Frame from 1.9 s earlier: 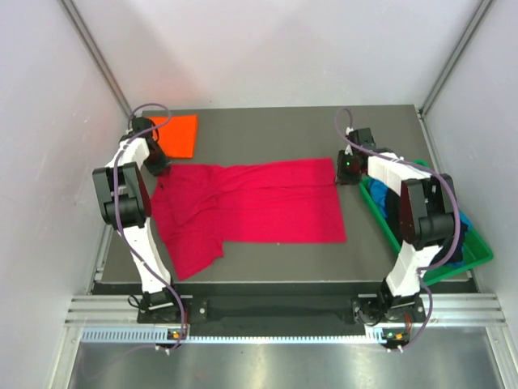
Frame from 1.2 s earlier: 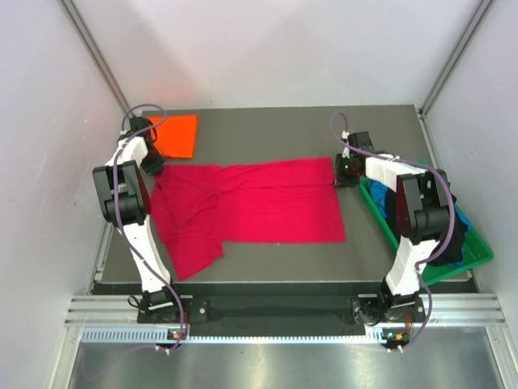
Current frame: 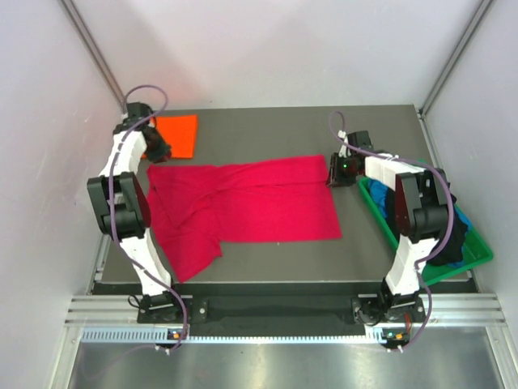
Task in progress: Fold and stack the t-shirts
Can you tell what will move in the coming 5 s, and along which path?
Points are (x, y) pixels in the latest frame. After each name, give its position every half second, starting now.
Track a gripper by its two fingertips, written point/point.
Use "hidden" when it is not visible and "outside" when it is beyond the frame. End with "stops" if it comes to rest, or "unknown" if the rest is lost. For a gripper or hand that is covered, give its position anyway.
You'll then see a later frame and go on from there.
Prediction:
robot's left gripper: (168, 160)/(171, 158) (206, 194)/(209, 193) (204, 202)/(205, 201) (200, 202)/(201, 202) (190, 190)/(194, 188) (165, 182)/(168, 180) (157, 184)/(160, 182) (156, 183)/(159, 181) (155, 181)/(158, 179) (154, 172)/(156, 169) (153, 191)/(155, 187)
robot's right gripper: (326, 185)/(331, 186) (328, 183)/(329, 183) (332, 178)/(332, 178) (333, 177)/(333, 177) (321, 173)/(328, 174) (318, 165)/(327, 165) (321, 161)/(328, 161) (315, 163)/(321, 163) (323, 157)/(323, 157) (323, 153)/(327, 154) (329, 171)/(345, 176)

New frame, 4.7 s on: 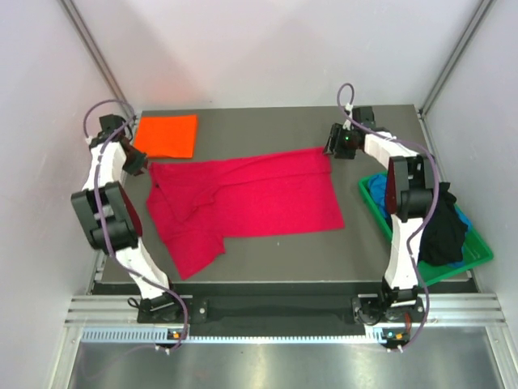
robot's left gripper: (143, 172)/(145, 169) (160, 217)/(162, 213) (165, 257)/(167, 252) (177, 262)/(179, 259) (172, 266)/(180, 251) (174, 267)/(179, 259) (180, 259)/(180, 259) (176, 238)/(176, 238) (174, 217)/(174, 217) (173, 214)/(173, 214) (170, 208)/(170, 208)
robot's right gripper: (324, 154)/(335, 157) (331, 183)/(348, 188) (329, 184)/(347, 190) (330, 181)/(348, 187) (331, 178)/(350, 184) (331, 174)/(349, 180) (331, 176)/(349, 182) (318, 203)/(336, 209) (339, 218)/(351, 229) (340, 222)/(349, 233) (345, 228)/(345, 228)

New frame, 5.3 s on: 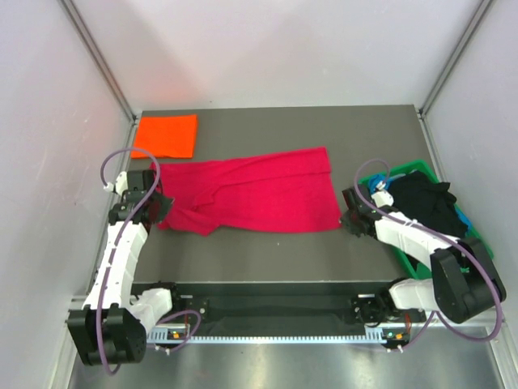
robot's left gripper: (169, 207)/(169, 207) (169, 204)/(169, 204) (171, 202)/(171, 202) (171, 200)/(171, 200) (173, 200)/(173, 200) (179, 201)/(179, 201) (179, 187)/(179, 187) (181, 182)/(181, 182) (177, 179)/(177, 179) (169, 180)/(169, 180) (173, 185)/(173, 185)
robot's right gripper: (345, 223)/(345, 223) (343, 207)/(343, 207) (341, 218)/(348, 226) (340, 221)/(345, 229) (344, 224)/(344, 224) (349, 215)/(349, 215) (337, 185)/(337, 185) (340, 182)/(340, 182) (338, 180)/(338, 180) (338, 176)/(338, 176) (336, 173)/(341, 174)

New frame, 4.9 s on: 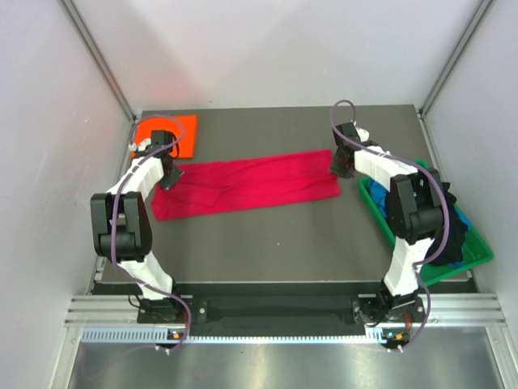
robot's left gripper: (172, 185)/(172, 185) (175, 187)/(175, 187) (176, 185)/(176, 185) (176, 185)/(176, 185) (174, 186)/(178, 182) (156, 180)/(161, 175) (150, 192)/(152, 187) (170, 201)/(172, 198) (151, 213)/(153, 209) (159, 223)/(163, 217) (156, 222)/(158, 219)
robot's right gripper: (336, 173)/(340, 175) (338, 169)/(346, 172) (335, 181)/(341, 183) (338, 195)/(341, 196) (340, 196)/(346, 197) (307, 178)/(316, 178) (278, 178)/(287, 177) (314, 196)/(322, 196) (315, 196)/(324, 196) stops

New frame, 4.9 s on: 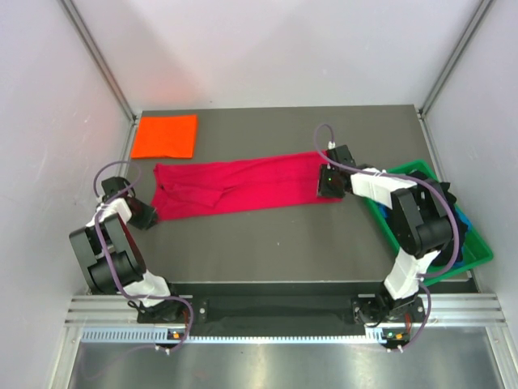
robot's left gripper: (156, 222)/(157, 219) (154, 218)/(157, 213) (165, 190)/(170, 185) (174, 191)/(179, 185) (174, 182)/(178, 178) (173, 183)/(177, 180) (185, 188)/(189, 185) (180, 186)/(185, 182) (184, 176)/(189, 172) (195, 183)/(199, 179) (194, 185)/(198, 181)
robot's right gripper: (319, 195)/(327, 196) (320, 194)/(328, 195) (323, 198)/(332, 199) (298, 190)/(308, 192) (273, 178)/(284, 180) (282, 181)/(289, 182) (298, 187)/(303, 188) (310, 195)/(319, 195) (335, 192)/(345, 197) (338, 199)/(346, 205) (339, 199)/(345, 204)

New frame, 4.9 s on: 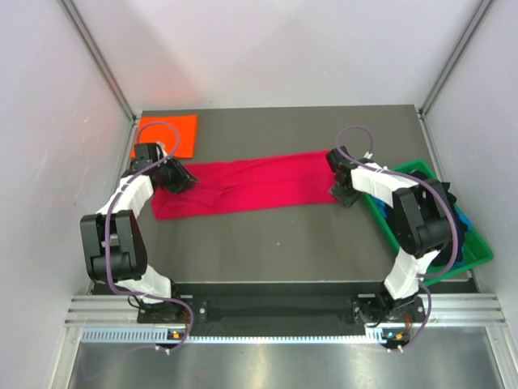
red t-shirt: (246, 185) (246, 185) (246, 185) (253, 191) (260, 199) (264, 208) (265, 209) (268, 211) (277, 207) (285, 197) (287, 193)
robot's left gripper: (194, 185)/(198, 181) (193, 185)/(197, 181) (191, 186)/(195, 182) (181, 191)/(185, 187) (179, 199)/(183, 195) (183, 201)/(187, 197) (186, 199)/(190, 196) (194, 192)/(198, 188) (212, 172)/(216, 169) (238, 144)/(241, 141) (237, 134)/(240, 131)
robot's right gripper: (339, 199)/(345, 205) (340, 200)/(342, 201) (341, 201)/(341, 201) (351, 221)/(351, 221) (347, 243)/(347, 243) (344, 264)/(344, 264) (350, 264)/(350, 264) (344, 239)/(349, 244) (343, 224)/(350, 229) (333, 206)/(341, 210) (323, 200)/(330, 203)

